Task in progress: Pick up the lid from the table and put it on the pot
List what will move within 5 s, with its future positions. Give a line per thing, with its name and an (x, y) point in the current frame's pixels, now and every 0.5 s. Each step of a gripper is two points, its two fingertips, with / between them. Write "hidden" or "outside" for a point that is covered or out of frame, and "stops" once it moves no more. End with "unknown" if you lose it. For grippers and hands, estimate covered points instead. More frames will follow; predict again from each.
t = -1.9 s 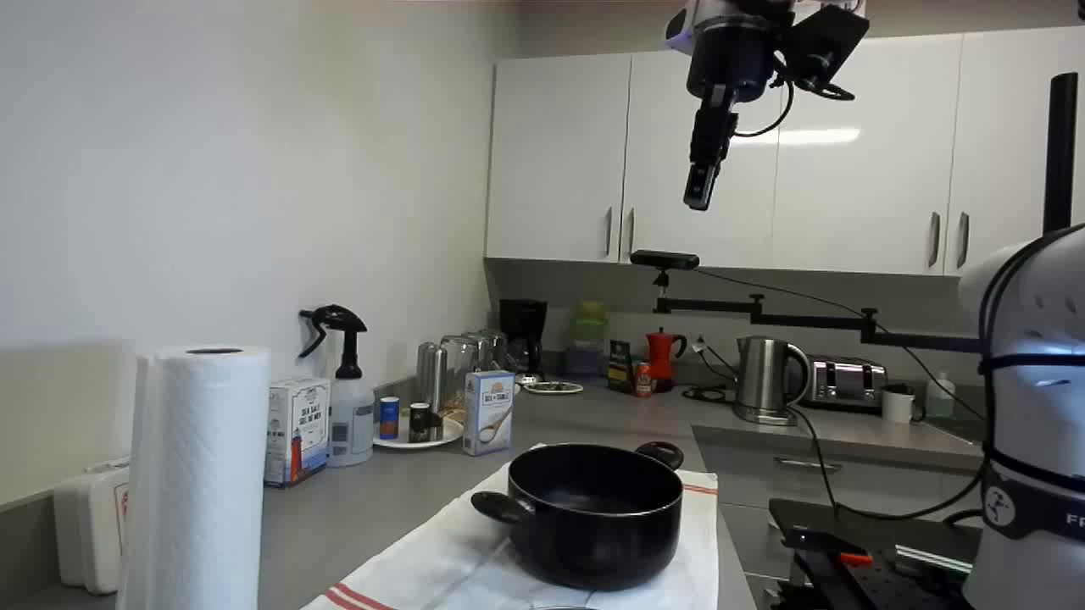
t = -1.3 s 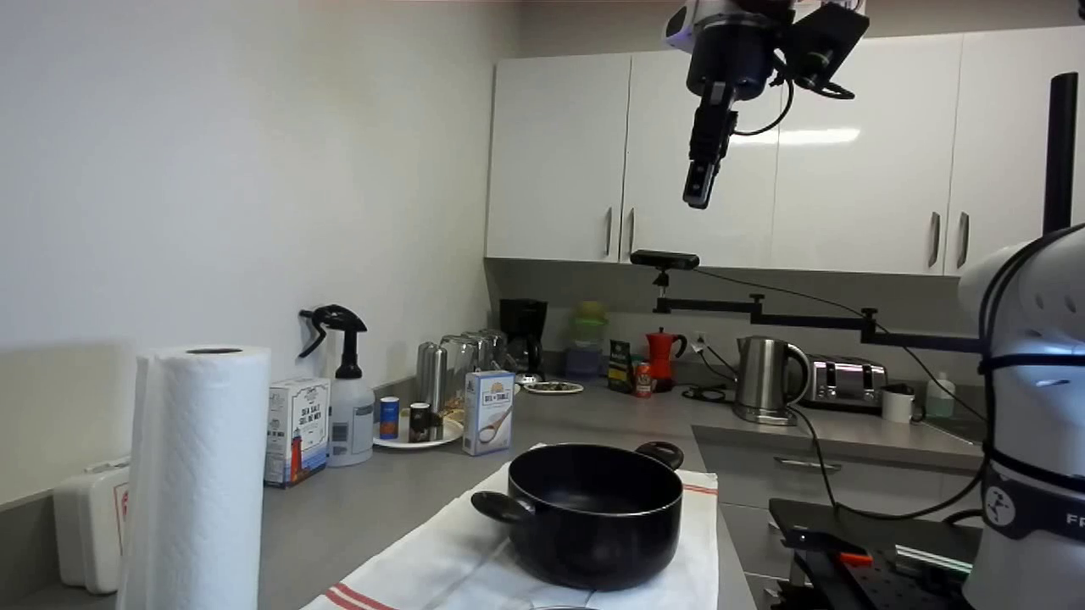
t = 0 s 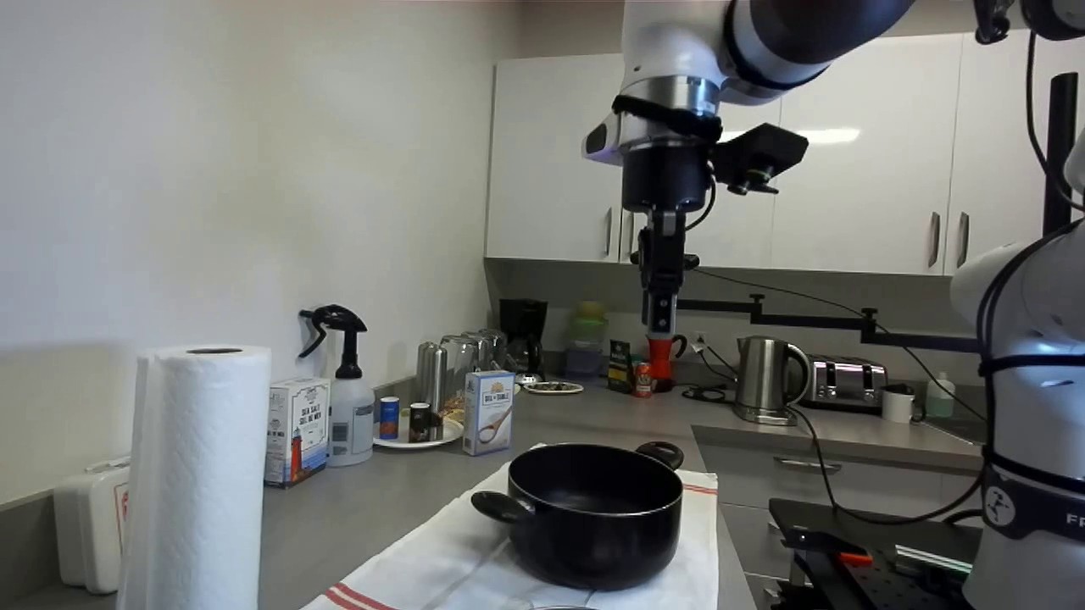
glass lid with black knob: (565, 608) (565, 608) (565, 608) (565, 608) (565, 608) (565, 608) (565, 608) (565, 608) (579, 608) (598, 604) (614, 578)
gripper: (649, 325)/(655, 339) (638, 415)/(657, 448) (634, 498)/(664, 553) (630, 572)/outside outside outside outside outside outside outside (607, 516)/(633, 548)

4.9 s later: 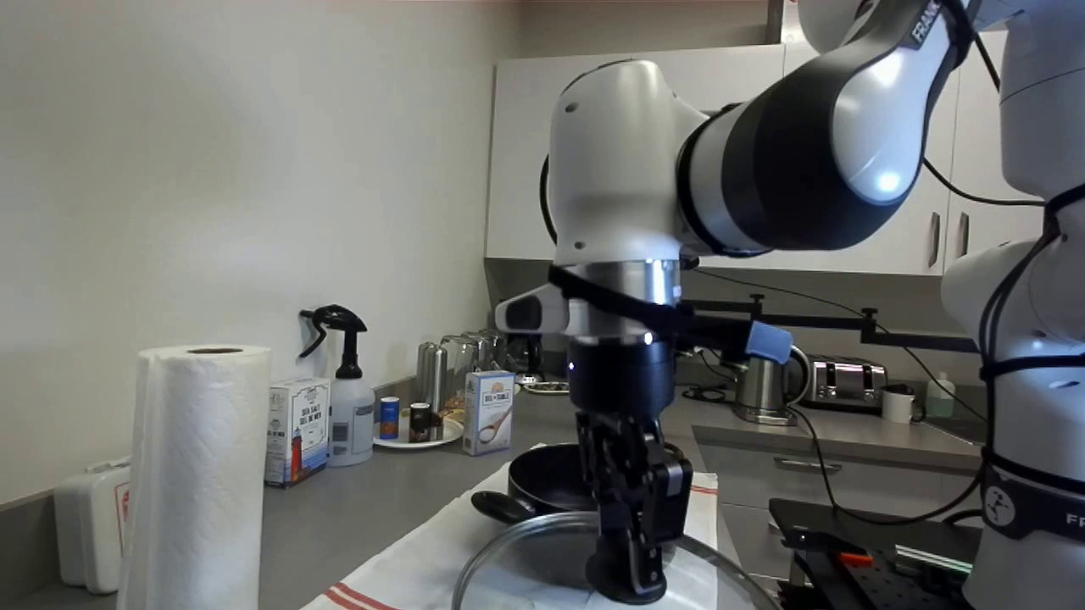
glass lid with black knob: (617, 591) (607, 540) (597, 488) (592, 451) (600, 446) (606, 453) (605, 460) (601, 463) (597, 466) stops
gripper: (611, 548)/(639, 584) (592, 448)/(608, 470) (588, 421)/(592, 436) (595, 412)/(593, 423) (604, 410)/(599, 418) (613, 420)/(605, 428) (610, 429)/(599, 438) (605, 432)/(593, 441) (602, 434)/(590, 442) stops

